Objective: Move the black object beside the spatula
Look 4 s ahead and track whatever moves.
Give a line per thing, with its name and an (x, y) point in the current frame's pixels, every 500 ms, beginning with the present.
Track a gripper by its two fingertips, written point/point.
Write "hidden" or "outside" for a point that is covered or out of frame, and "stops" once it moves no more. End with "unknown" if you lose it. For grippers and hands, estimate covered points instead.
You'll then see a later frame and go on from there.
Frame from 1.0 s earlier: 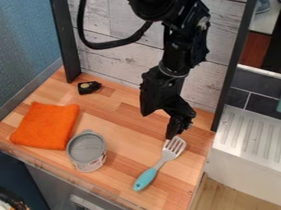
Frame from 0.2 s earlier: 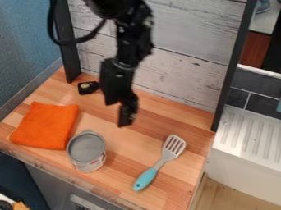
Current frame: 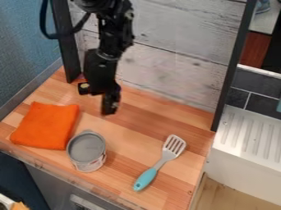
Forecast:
small black bottle with yellow label: (89, 88) (89, 88) (89, 88) (89, 88) (89, 88) (114, 103) (139, 118) (153, 137) (149, 141)
black robot gripper: (94, 94)/(106, 114) (87, 83)/(96, 100) (79, 80)/(86, 95) (78, 83)/(83, 96) (78, 85)/(81, 96) (102, 100)/(105, 112) (126, 115)/(128, 128) (138, 133)/(141, 148) (133, 135)/(138, 152)

